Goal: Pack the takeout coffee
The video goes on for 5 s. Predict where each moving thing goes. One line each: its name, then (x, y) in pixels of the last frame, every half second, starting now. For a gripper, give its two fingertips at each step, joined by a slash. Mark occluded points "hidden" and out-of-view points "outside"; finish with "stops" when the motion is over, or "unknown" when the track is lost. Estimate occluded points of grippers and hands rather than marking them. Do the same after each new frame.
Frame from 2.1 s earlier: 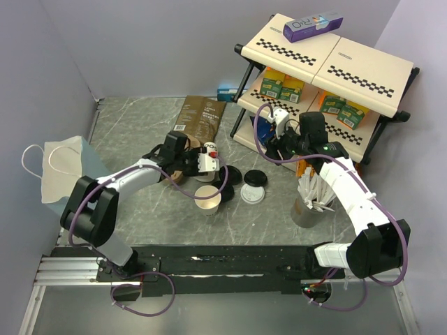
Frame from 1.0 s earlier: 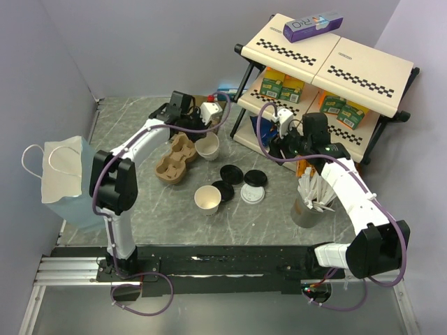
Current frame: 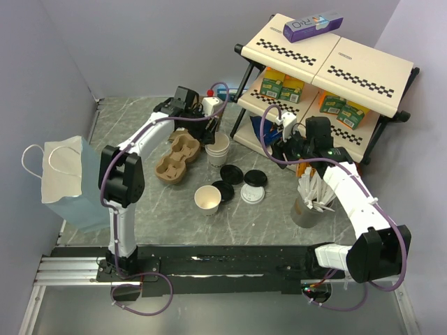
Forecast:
robot's left gripper: (207, 135)/(215, 143) (203, 126)/(214, 143) (187, 167)/(198, 183) (160, 156)/(177, 166) (151, 144)/(170, 154) (149, 143)/(168, 153) (150, 143)/(168, 153) (150, 143)/(168, 153) (149, 143)/(168, 152) (145, 143)/(164, 152) (142, 144)/(162, 152)
robot's right gripper: (271, 158)/(283, 147) (268, 165)/(278, 151) (249, 186)/(252, 171) (238, 182)/(238, 167) (234, 189)/(232, 175) (233, 185)/(231, 177) (233, 182)/(231, 176) (233, 182)/(231, 173) (235, 199)/(230, 191) (229, 203)/(224, 197) (228, 202)/(225, 197)

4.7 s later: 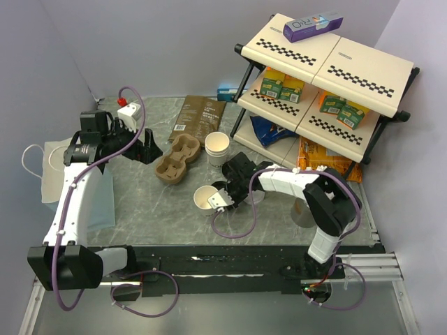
black cup lid: (223, 191) (223, 191) (227, 185) (215, 171) (201, 179) (201, 188) (204, 192) (205, 195) stops
robot's left gripper: (143, 144)/(162, 153) (142, 144)/(162, 152) (147, 138)/(165, 150) (167, 150)/(181, 170) (167, 162)/(179, 183) (184, 172)/(192, 194) (194, 173)/(200, 194) (197, 175)/(203, 196) (199, 177)/(205, 197) stops
robot's right gripper: (228, 202)/(224, 196) (227, 200)/(226, 198) (234, 196)/(234, 196) (217, 174)/(217, 174) (201, 182)/(201, 182) (205, 183)/(205, 183) (206, 187)/(206, 187) (209, 187)/(209, 188) (210, 185)/(212, 187) stops

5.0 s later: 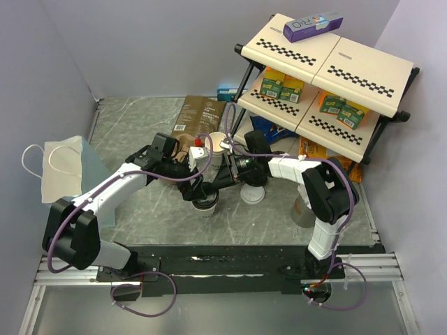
black cup lid: (205, 197) (205, 198) (204, 198) (204, 199) (203, 201) (201, 202) stops
robot's left gripper: (201, 179)/(207, 198) (202, 180)/(207, 198) (202, 179)/(208, 197) (201, 182)/(207, 199) (195, 182)/(202, 201) (172, 183)/(183, 198) (170, 190)/(181, 201) (175, 188)/(183, 200) (182, 187)/(187, 199) (188, 184)/(194, 195) (186, 188)/(194, 196)
robot's right gripper: (211, 186)/(213, 188) (212, 188)/(214, 189) (211, 191)/(214, 192) (210, 195)/(213, 194) (208, 197)/(211, 195) (206, 199)/(210, 195) (202, 199)/(207, 192) (201, 196)/(207, 189) (198, 194)/(204, 187) stops

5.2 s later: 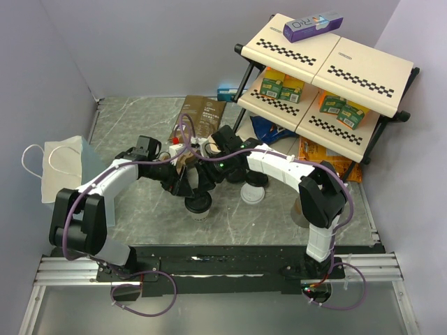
robot's left gripper: (186, 189)/(195, 196) (185, 191)/(194, 196) (183, 189)/(193, 195) (182, 183)/(190, 194) (183, 185)/(188, 195) (181, 185)/(186, 193) (181, 187)/(185, 194) (176, 180)/(183, 190) (169, 183)/(177, 192) (171, 191)/(177, 199) (176, 194)/(182, 202)
robot's right gripper: (198, 192)/(203, 187) (198, 193)/(203, 188) (198, 195)/(203, 188) (195, 197)/(203, 185) (200, 203)/(203, 183) (198, 210)/(197, 188) (196, 212)/(195, 190) (199, 214)/(197, 191) (198, 214)/(196, 191) (193, 211)/(191, 188) (193, 214)/(189, 191)

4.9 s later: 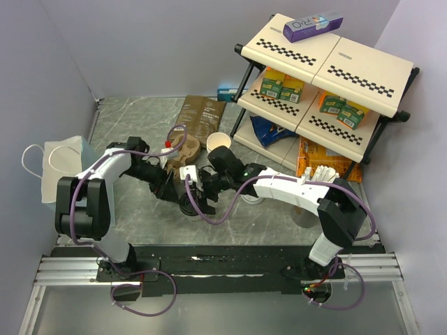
robot's left gripper: (175, 193)/(180, 201) (176, 195)/(183, 202) (178, 194)/(184, 202) (176, 194)/(183, 202) (180, 199)/(184, 206) (178, 202)/(185, 208) (176, 206)/(186, 208) (176, 207)/(187, 208) (176, 207)/(187, 207) (175, 205)/(187, 207) (178, 184)/(188, 193)

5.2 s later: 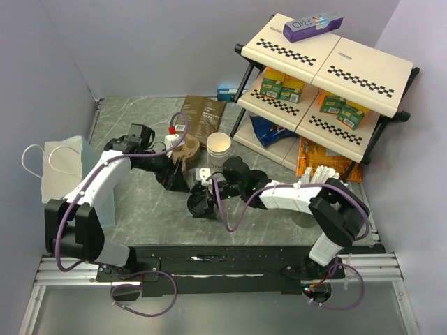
robot's left gripper: (182, 180)/(190, 190) (185, 177)/(193, 187) (186, 179)/(193, 188) (189, 185)/(195, 194) (194, 193)/(199, 199) (196, 197)/(202, 202) (196, 203)/(203, 204) (197, 207)/(204, 203) (197, 206)/(203, 201) (196, 201)/(202, 200) (196, 202)/(202, 200)
robot's right gripper: (193, 217)/(192, 194) (198, 218)/(197, 196) (197, 207)/(200, 188) (210, 195)/(216, 180) (217, 209)/(221, 200) (215, 210)/(220, 205) (216, 211)/(219, 211) (216, 209)/(220, 214) (215, 207)/(219, 213) (210, 197)/(214, 198) (211, 200)/(215, 203)

